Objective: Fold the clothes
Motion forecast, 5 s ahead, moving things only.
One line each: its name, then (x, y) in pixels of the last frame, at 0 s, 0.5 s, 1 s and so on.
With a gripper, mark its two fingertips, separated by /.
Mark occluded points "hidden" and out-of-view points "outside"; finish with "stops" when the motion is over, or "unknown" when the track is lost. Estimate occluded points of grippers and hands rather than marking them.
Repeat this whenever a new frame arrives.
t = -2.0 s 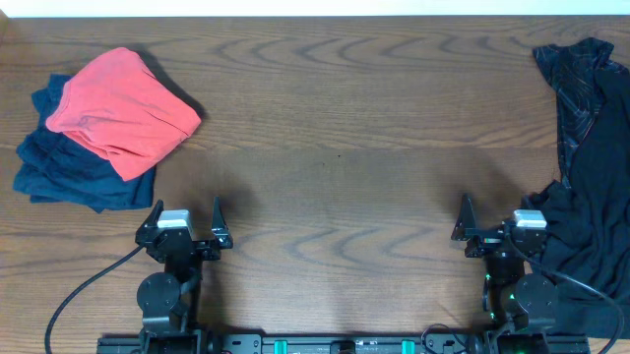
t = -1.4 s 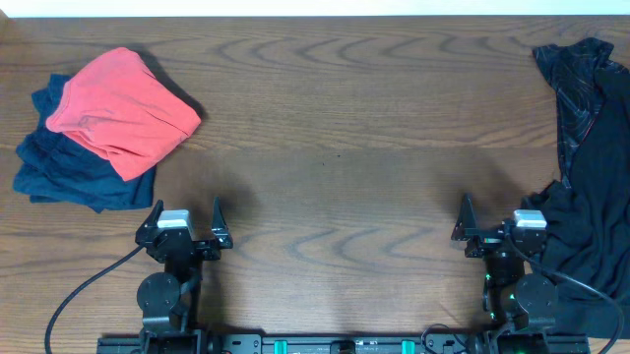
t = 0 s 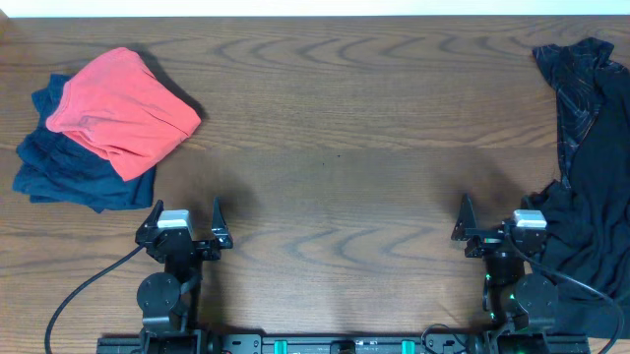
plain black polo shirt: (602, 192) (602, 192) (602, 192) (602, 192) (602, 192) (602, 192) (602, 192) (602, 192) (599, 188) (563, 168) (515, 144)
dark patterned jersey: (589, 187) (589, 187) (589, 187) (589, 187) (589, 187) (589, 187) (589, 187) (589, 187) (583, 184) (567, 181) (547, 177)
robot's left gripper: (163, 202)/(215, 199) (163, 203)/(215, 198) (179, 217)/(225, 208) (179, 211)/(226, 198) (184, 214)/(230, 202) stops
robot's right gripper: (467, 195)/(521, 198) (467, 195)/(522, 198) (489, 196)/(545, 209) (490, 194)/(542, 211) (531, 218)/(542, 225) (543, 180)/(543, 180) (528, 195)/(549, 209) (541, 217)/(541, 217) (588, 139)/(588, 139) (549, 81)/(549, 81) (363, 119)/(364, 119)

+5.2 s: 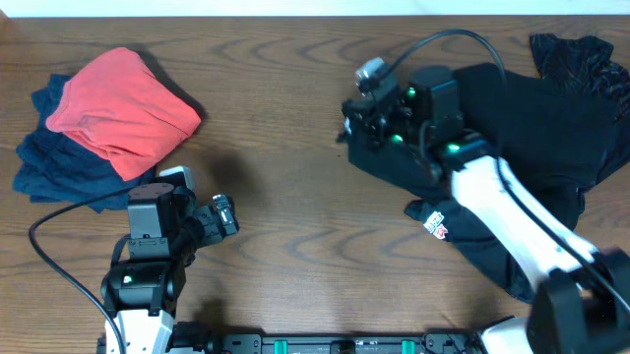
robot's left gripper: (185, 214)/(231, 201) (184, 206)/(229, 192) (211, 190)/(252, 179) (228, 197)/(268, 187) (228, 197)/(268, 187) (228, 197)/(268, 187) (267, 173)/(307, 174) (333, 178)/(368, 179) (370, 161)/(403, 157) (381, 156)/(393, 152) (383, 148)/(384, 148)
robot's right gripper: (344, 103)/(344, 103) (391, 54)/(439, 50) (413, 147)/(456, 139) (377, 182)/(413, 166) (392, 164)/(408, 159) (373, 167)/(373, 167) (399, 145)/(422, 141) (487, 141)/(517, 147) (482, 144)/(511, 150) (482, 146)/(510, 152) (481, 149)/(508, 155)

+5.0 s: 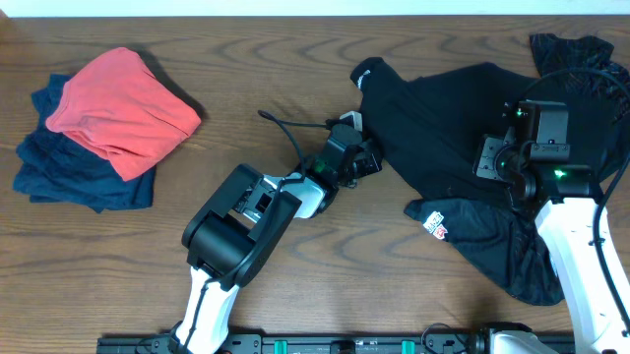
plain black polo shirt: (488, 133) (440, 129) (379, 124) (364, 120) (358, 120) (356, 120) (338, 127) stops
dark patterned jersey: (539, 175) (528, 172) (514, 167) (506, 165) (506, 165) (508, 160) (552, 162) (560, 166) (559, 169) (567, 180) (577, 194)
robot's left gripper: (383, 148)/(384, 148) (352, 157)/(353, 157) (217, 121)/(218, 121) (238, 155)/(253, 148) (296, 160)/(313, 160) (291, 173)/(312, 173) (235, 169)/(256, 164) (224, 181)/(252, 176) (267, 183)/(296, 181) stops
robot's right gripper: (481, 149)/(508, 155) (481, 152)/(508, 157) (480, 152)/(508, 158) (485, 173)/(497, 176) (433, 203)/(442, 206) (443, 188)/(453, 191) (570, 213)/(579, 223) (597, 147)/(610, 159) (512, 121)/(515, 122) (509, 125)/(509, 126) (610, 176)/(614, 179)

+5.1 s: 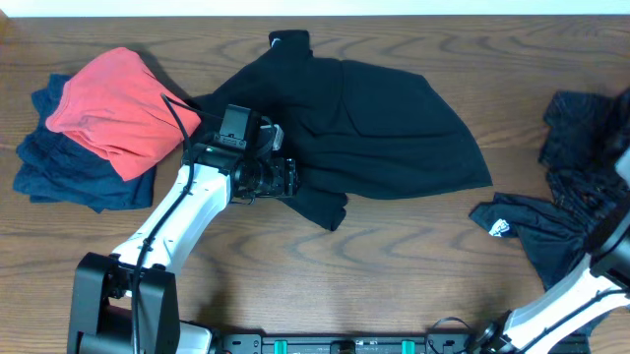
plain black polo shirt: (335, 129) (335, 129) (335, 129) (335, 129) (335, 129) (335, 129) (335, 129) (335, 129) (335, 129) (335, 129) (327, 143)
dark patterned jersey: (579, 197) (579, 199) (579, 201) (584, 209) (585, 214) (585, 214) (585, 216) (587, 220) (589, 224) stops
robot's left gripper: (271, 184)/(300, 183) (271, 184)/(300, 183) (271, 184)/(300, 183) (271, 184)/(300, 183) (270, 185)/(301, 183) (273, 209)/(308, 204) (284, 214)/(318, 209) (284, 214)/(319, 209) (283, 215)/(321, 204) (310, 225)/(325, 220) (263, 265)/(264, 264)
robot's right gripper: (624, 190)/(627, 192) (592, 126)/(600, 130) (547, 137)/(552, 138) (614, 174)/(620, 178) (608, 133)/(617, 140) (490, 152)/(501, 157) (481, 202)/(493, 207) (560, 252)/(565, 256) (526, 185)/(539, 194) (517, 179)/(531, 187) (515, 181)/(529, 188)

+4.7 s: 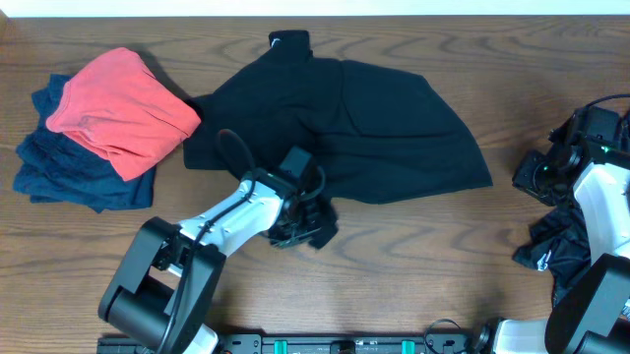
plain black polo shirt: (334, 133) (323, 150) (323, 150) (324, 151) (340, 152) (356, 153) (356, 153) (356, 153) (356, 156) (355, 164) (354, 168)
robot's left gripper: (309, 239)/(310, 238) (241, 263)/(264, 256) (235, 261)/(266, 251) (237, 255)/(267, 245) (234, 256)/(269, 245) (239, 243)/(278, 227) (270, 247)/(299, 230) (296, 232)/(317, 219) (286, 254)/(287, 253) (245, 254)/(252, 249) (251, 260)/(270, 246)
robot's right gripper: (517, 179)/(530, 187) (506, 181)/(521, 189) (465, 206)/(478, 215) (469, 191)/(469, 191) (503, 185)/(503, 185) (543, 188)/(543, 188) (542, 191)/(542, 191) stops

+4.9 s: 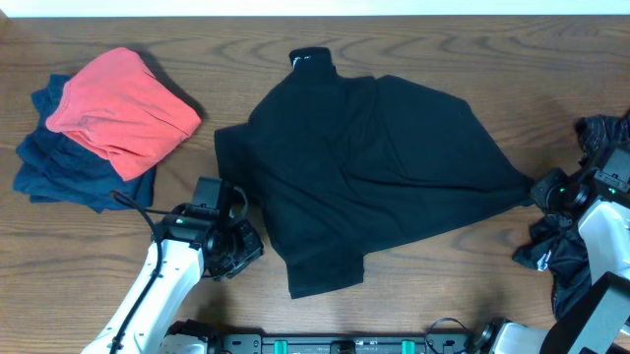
plain black polo shirt: (354, 168) (354, 168) (354, 168) (355, 164) (362, 159) (376, 170) (375, 133) (358, 29) (354, 51) (366, 138) (362, 162)
robot's left gripper: (249, 260)/(263, 251) (276, 259)/(300, 245) (295, 252)/(295, 252) (277, 216)/(278, 216) (210, 141)/(211, 140) (186, 119)/(188, 119) (228, 54)/(229, 54) outside (216, 76)/(217, 76) (260, 207)/(261, 207) (257, 263)/(258, 262)
robot's right gripper: (542, 194)/(542, 194) (541, 196)/(541, 196) (541, 196)/(541, 196) (548, 182)/(548, 182) (604, 133)/(604, 133) outside (568, 30)/(568, 30) outside (568, 67)/(568, 67) (548, 184)/(548, 184) (554, 207)/(554, 207)

